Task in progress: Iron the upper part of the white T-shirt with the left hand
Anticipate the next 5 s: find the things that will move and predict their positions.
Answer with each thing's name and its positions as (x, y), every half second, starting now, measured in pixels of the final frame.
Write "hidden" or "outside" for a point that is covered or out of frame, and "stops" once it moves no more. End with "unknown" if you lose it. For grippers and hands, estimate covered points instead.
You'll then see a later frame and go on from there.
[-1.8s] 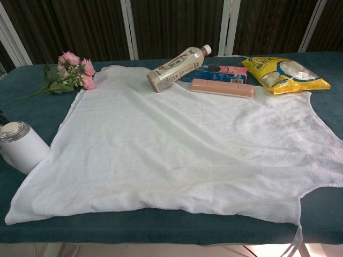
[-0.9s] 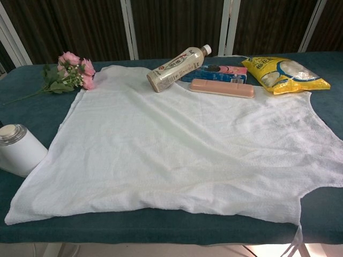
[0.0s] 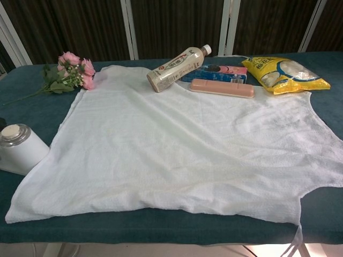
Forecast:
white handheld iron: (8, 148) (10, 146) (4, 146) (0, 147) (0, 149) (1, 148) (4, 143) (20, 122) (52, 108) (89, 110) (108, 119)
robot's left hand: outside outside outside outside outside outside outside outside (36, 107) (84, 113) (108, 125)

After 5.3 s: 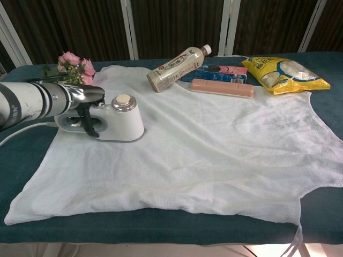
white handheld iron: (105, 121) (84, 112) (101, 123) (124, 133) (130, 122) (128, 114) (128, 113) (133, 141) (83, 109) (41, 118) (36, 124)
robot's left hand: (96, 124) (74, 115) (95, 125) (115, 140) (126, 130) (110, 109) (119, 121) (121, 143) (74, 113) (25, 124) (38, 127)

